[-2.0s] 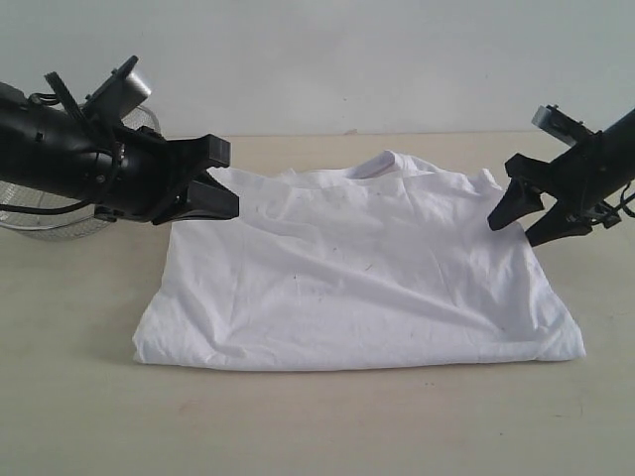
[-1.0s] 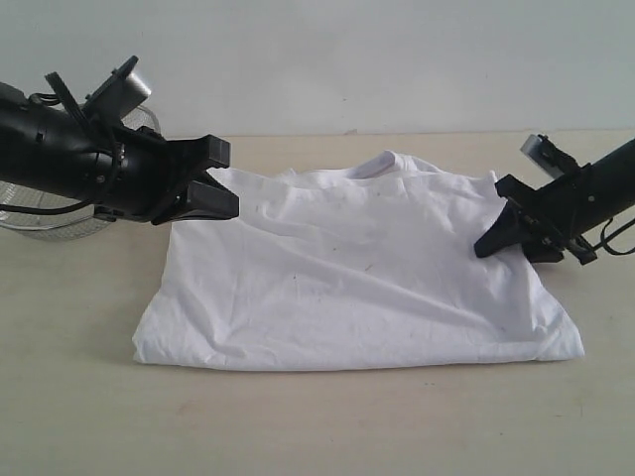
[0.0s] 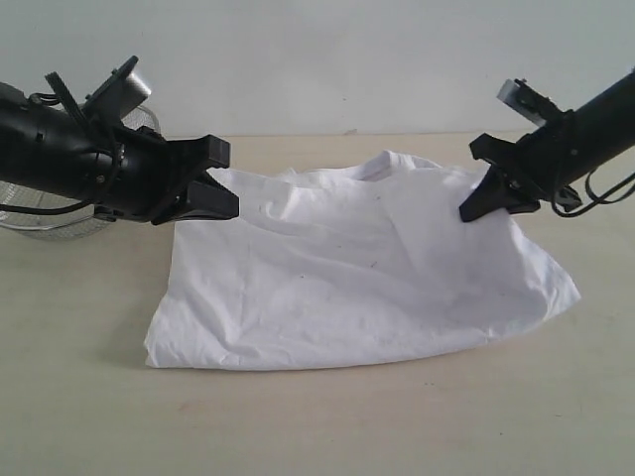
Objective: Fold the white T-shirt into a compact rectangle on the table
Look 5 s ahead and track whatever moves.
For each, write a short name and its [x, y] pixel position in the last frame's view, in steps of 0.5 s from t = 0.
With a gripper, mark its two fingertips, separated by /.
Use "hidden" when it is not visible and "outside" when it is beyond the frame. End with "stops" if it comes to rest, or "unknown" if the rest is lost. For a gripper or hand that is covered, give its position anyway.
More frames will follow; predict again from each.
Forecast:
white T-shirt: [345, 266] [309, 271] [278, 276] [265, 276] [254, 277] [246, 276] [238, 275] stops
robot's left gripper: [233, 210]/[236, 208] [233, 210]/[236, 208] [234, 211]/[237, 210] [219, 203]/[222, 202] [143, 163]/[147, 162] [141, 166]/[145, 166] [141, 166]/[145, 165] [188, 162]/[192, 161] [258, 188]/[262, 186] [271, 139]/[275, 136] [236, 169]/[240, 168]
robot's right gripper: [462, 218]/[463, 218] [359, 243]/[360, 244] [293, 253]/[294, 253] [233, 235]/[234, 235] [190, 243]/[191, 243] [163, 228]/[176, 230] [125, 231]/[171, 236] [230, 203]/[230, 203] [316, 220]/[316, 220] [333, 196]/[333, 196] [361, 165]/[362, 165]

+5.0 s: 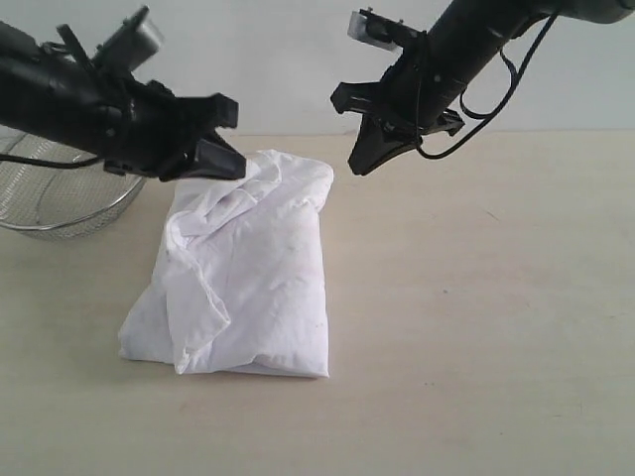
robot's left gripper: [236, 169]/[240, 168] [263, 187]/[266, 186] [233, 197]/[236, 197] [191, 164]/[194, 164] [220, 140]/[223, 140] [263, 185]/[266, 185] [207, 180]/[210, 180] [161, 141]/[165, 141] [182, 215]/[186, 215] [179, 288]/[183, 288] [134, 309]/[138, 309]
robot's right gripper: [361, 165]/[362, 165] [333, 162]/[333, 162] [275, 215]/[275, 215] [279, 219]/[279, 219] [280, 219]/[280, 219] [284, 228]/[284, 228] [285, 228]/[286, 228] [287, 229]/[287, 229] [286, 196]/[286, 196] stops

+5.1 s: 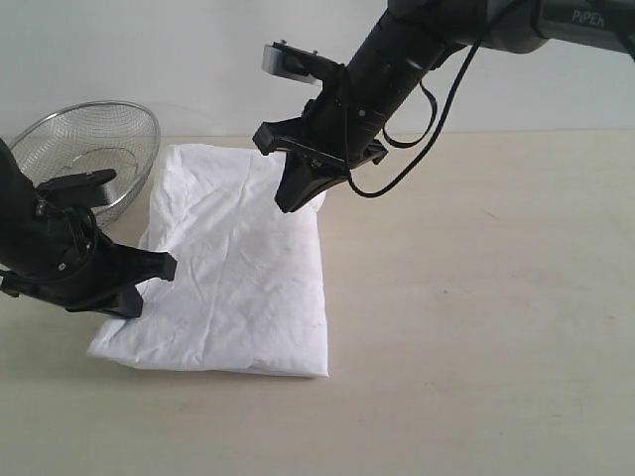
white T-shirt: [228, 269] [228, 269] [228, 269] [228, 269] [229, 269] [235, 263] [242, 256] [245, 253] [245, 254] [248, 254] [252, 253]
robot's left gripper: [134, 309]/[137, 308] [145, 235]/[149, 234] [153, 237]/[156, 237] [126, 236]/[130, 236] [133, 227]/[136, 227] [112, 162]/[116, 161] [151, 206]/[155, 205] [159, 213]/[163, 212] [116, 276]/[120, 275] [146, 258]/[149, 258] [173, 253]/[177, 253]
robot's right gripper: [287, 201]/[287, 201] [285, 202]/[285, 202] [281, 202]/[282, 202] [286, 197]/[286, 197] [249, 279]/[249, 279] [262, 277]/[262, 277] [282, 260]/[282, 260] [295, 174]/[295, 174] [356, 221]/[357, 221] [350, 213]/[350, 213] [344, 235]/[344, 235]

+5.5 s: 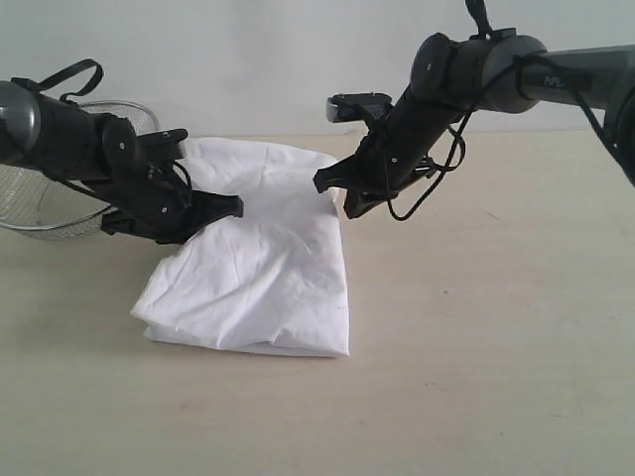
white T-shirt: [256, 253] [278, 252] [290, 252] [290, 254] [289, 254] [289, 254] [285, 254] [282, 253] [325, 240] [380, 225] [432, 210]
robot's left gripper: [201, 243]/[204, 243] [229, 230]/[233, 230] [236, 236]/[240, 236] [191, 191]/[194, 191] [291, 182]/[294, 181] [274, 230]/[277, 230] [240, 232]/[243, 233] [240, 243]/[243, 243] [241, 242]/[244, 242] [242, 203]/[245, 204] [245, 191]/[248, 192]
robot's right gripper: [354, 210]/[355, 210] [391, 201]/[391, 201] [401, 175]/[401, 175] [378, 214]/[381, 214] [352, 214]/[394, 228] [340, 238]/[379, 255] [331, 233]/[367, 251] [333, 246]/[340, 249] [352, 240]/[355, 241] [409, 205]/[411, 206] [497, 186]/[499, 187]

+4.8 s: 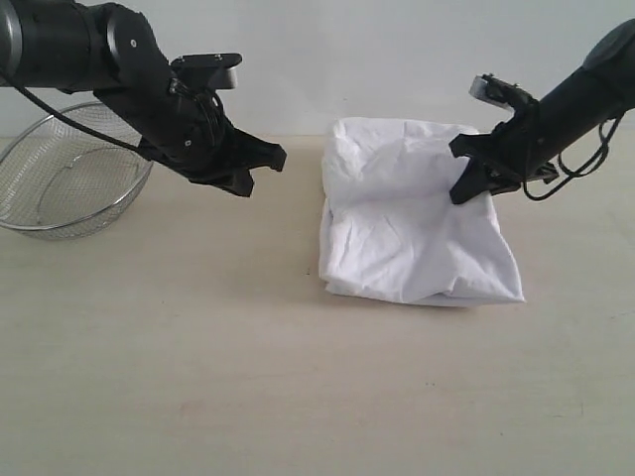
white T-shirt: [413, 215] [462, 201] [497, 192] [492, 193] [488, 195] [486, 195] [486, 195] stops
robot's left gripper: [244, 190]/[247, 190] [257, 194]/[260, 195] [262, 168]/[266, 168] [256, 168]/[259, 169] [216, 163]/[220, 163] [203, 174]/[207, 174] [204, 176]/[208, 177] stops
robot's right gripper: [462, 197]/[465, 197] [547, 166]/[549, 166] [539, 188]/[541, 188] [536, 196]/[538, 197] [533, 199]/[536, 199] [531, 203]/[533, 203] [515, 176]/[557, 184] [555, 193]/[600, 214] [547, 249]/[594, 275] [543, 247]/[586, 275] [555, 258]/[557, 259]

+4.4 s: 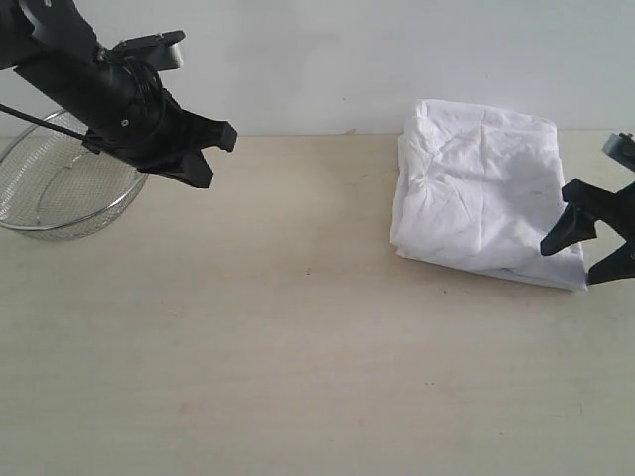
white T-shirt: [485, 195] [483, 192] [488, 184] [497, 191] stops
robot's left gripper: [203, 180]/[207, 181] [204, 180]/[207, 180] [204, 180]/[208, 180] [204, 181]/[207, 181] [204, 181]/[207, 181] [202, 162]/[206, 162] [122, 104]/[126, 103] outside outside outside outside
robot's right gripper: [549, 248]/[594, 275] [551, 259]/[557, 263] [570, 235]/[572, 236] [588, 240]/[592, 242] [573, 229]/[616, 242] [591, 185]/outside [581, 146]/[614, 161] [550, 162]/[578, 179] [534, 130]/[537, 132] [508, 98]/[508, 98] [517, 63]/[517, 63]

